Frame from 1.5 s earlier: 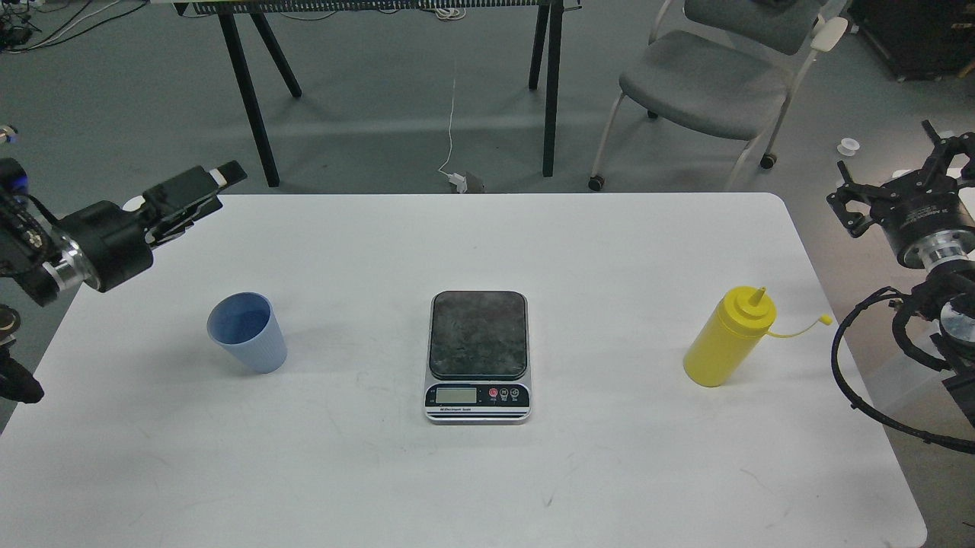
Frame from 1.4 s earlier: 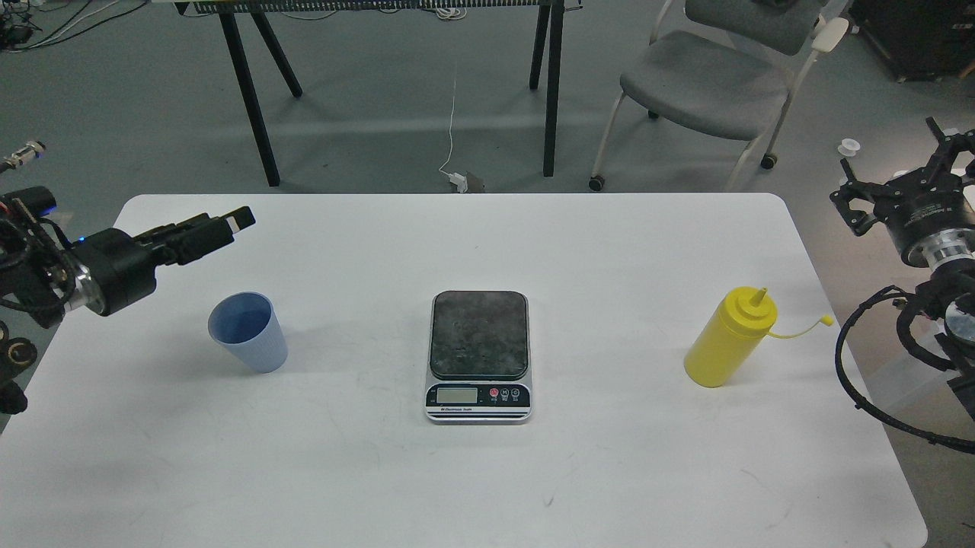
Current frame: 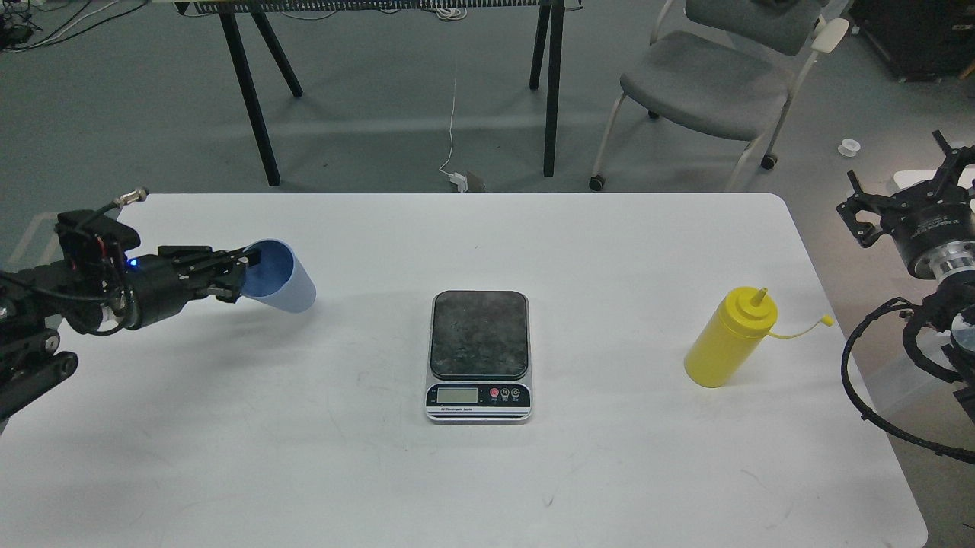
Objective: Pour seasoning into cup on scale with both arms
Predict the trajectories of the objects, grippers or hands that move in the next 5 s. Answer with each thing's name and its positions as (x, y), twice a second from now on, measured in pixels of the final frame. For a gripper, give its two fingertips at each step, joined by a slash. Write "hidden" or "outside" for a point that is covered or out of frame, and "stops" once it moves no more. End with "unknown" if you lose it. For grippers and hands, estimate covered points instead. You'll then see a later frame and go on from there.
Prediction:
blue plastic cup: (279, 277) (461, 277) (475, 316) (486, 320) stops
yellow squeeze bottle: (730, 336) (730, 336) (730, 336) (730, 336) (730, 336) (730, 336) (730, 336) (730, 336) (732, 333) (736, 326) (742, 261)
robot's left gripper: (257, 257)/(256, 257) (444, 244)/(444, 243) (468, 289)/(466, 287) (484, 297)/(475, 284) (493, 268)/(462, 237) (454, 28)/(433, 68) outside outside/(229, 47) outside/(232, 49) outside/(232, 51) outside/(219, 48)
robot's right gripper: (936, 136)/(857, 171) (969, 134)/(885, 170) outside/(893, 165) outside/(907, 162) outside/(916, 164) outside/(934, 225) (928, 310)/(853, 343) (793, 374)/(729, 400) (778, 333)/(715, 354) (748, 315)/(697, 330) (761, 233)/(724, 246)

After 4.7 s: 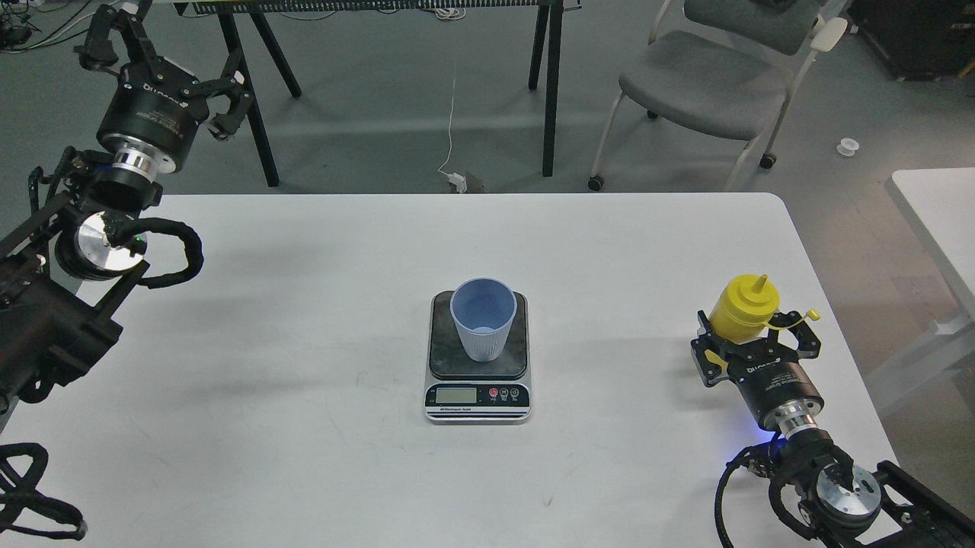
yellow squeeze bottle: (737, 323) (761, 181) (688, 75) (564, 90) (524, 141) (484, 192) (545, 138) (673, 143) (731, 218) (710, 281) (687, 319)
robot's left gripper: outside/(233, 51) (130, 23)/(211, 73) (112, 120)/(188, 159) (138, 148)/(209, 183) (137, 147)/(208, 183) (139, 143)/(209, 179) (129, 137)/(201, 174) (114, 127)/(187, 166) (92, 136)/(166, 176) (92, 135)/(166, 175) (110, 120)/(184, 162)
robot's right gripper: (747, 300)/(708, 311) (796, 144)/(757, 165) (694, 10)/(673, 46) (488, 104)/(505, 121) (452, 170)/(472, 167) (448, 221)/(467, 214) (504, 125)/(521, 134) (677, 101)/(667, 129) (723, 194)/(698, 215) (696, 269)/(668, 283) (694, 291)/(653, 309)

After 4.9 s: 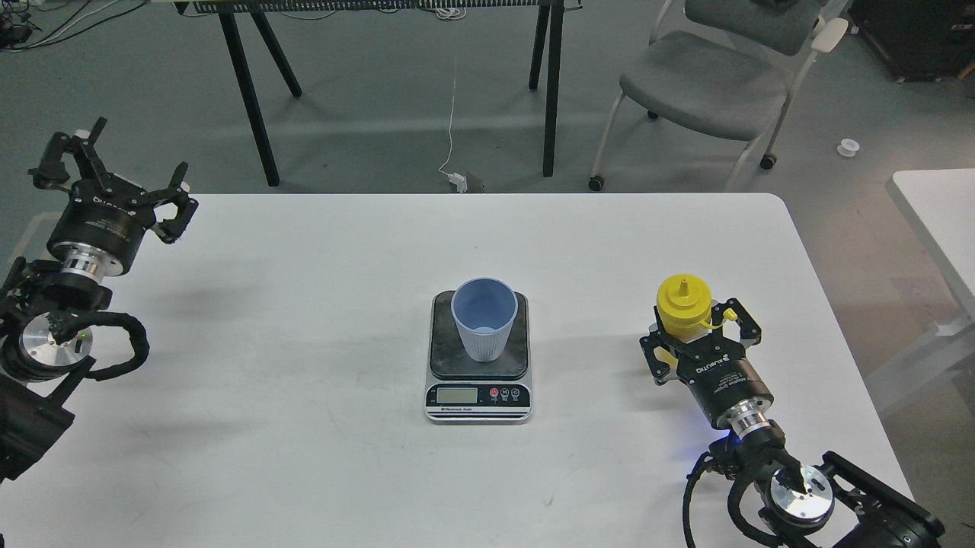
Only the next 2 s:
yellow squeeze bottle: (686, 318) (705, 328) (725, 336) stops
robot's right gripper: (690, 291)/(655, 306) (728, 301)/(670, 324) (777, 318)/(711, 342) (849, 328)/(782, 363) outside/(950, 174)

